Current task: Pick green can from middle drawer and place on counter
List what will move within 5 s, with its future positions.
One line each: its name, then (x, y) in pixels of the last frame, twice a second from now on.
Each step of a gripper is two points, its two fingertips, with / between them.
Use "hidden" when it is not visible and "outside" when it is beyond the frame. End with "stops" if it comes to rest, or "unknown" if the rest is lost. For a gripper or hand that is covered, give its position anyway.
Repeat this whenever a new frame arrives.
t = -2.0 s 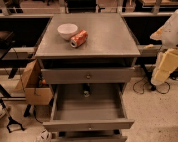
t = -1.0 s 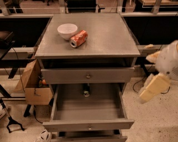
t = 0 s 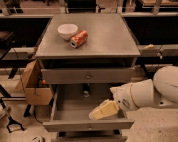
robot gripper: (91, 116)/(111, 89) (88, 116)/(109, 91) (78, 117)/(103, 97) (69, 112)/(93, 98) (63, 103)/(85, 92) (65, 102)/(88, 95) (67, 102)/(89, 94) (71, 101)/(93, 95) (72, 99)/(94, 95) (69, 97)/(92, 95) (65, 96)/(89, 95)

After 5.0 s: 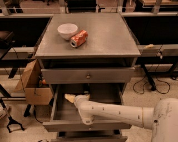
green can: (86, 90) (86, 90) (86, 90) (86, 90) (86, 90) (86, 90) (86, 90) (86, 90) (86, 90) (89, 90) (94, 92)
robot gripper: (65, 96)/(89, 95) (67, 94)/(90, 94) (68, 93)/(90, 93) (71, 90)/(93, 91) (74, 89)/(96, 91) (75, 90)/(95, 91) (77, 91)/(93, 91) (81, 91)/(90, 91) (82, 91)/(90, 91) (85, 93)/(93, 93) (89, 97)/(98, 95)

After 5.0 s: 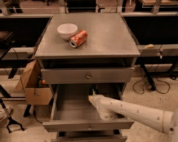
green can: (94, 92) (100, 90) (106, 88) (113, 85) (116, 83) (116, 82) (116, 81) (122, 67) (120, 49) (109, 35) (100, 29)
robot gripper: (89, 97)/(98, 95) (96, 95)/(105, 93) (102, 94)/(111, 91) (109, 91)/(119, 87) (112, 88)/(122, 84) (112, 88)/(122, 83) (112, 87)/(123, 81) (117, 74)/(129, 66) (115, 58)/(128, 48) (105, 44)/(118, 35) (95, 37)/(108, 30)

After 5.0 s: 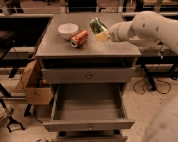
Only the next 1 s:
green can: (100, 29) (98, 32) (103, 36)
robot gripper: (95, 37)/(108, 30) (94, 39)/(104, 33) (98, 40)/(107, 35)

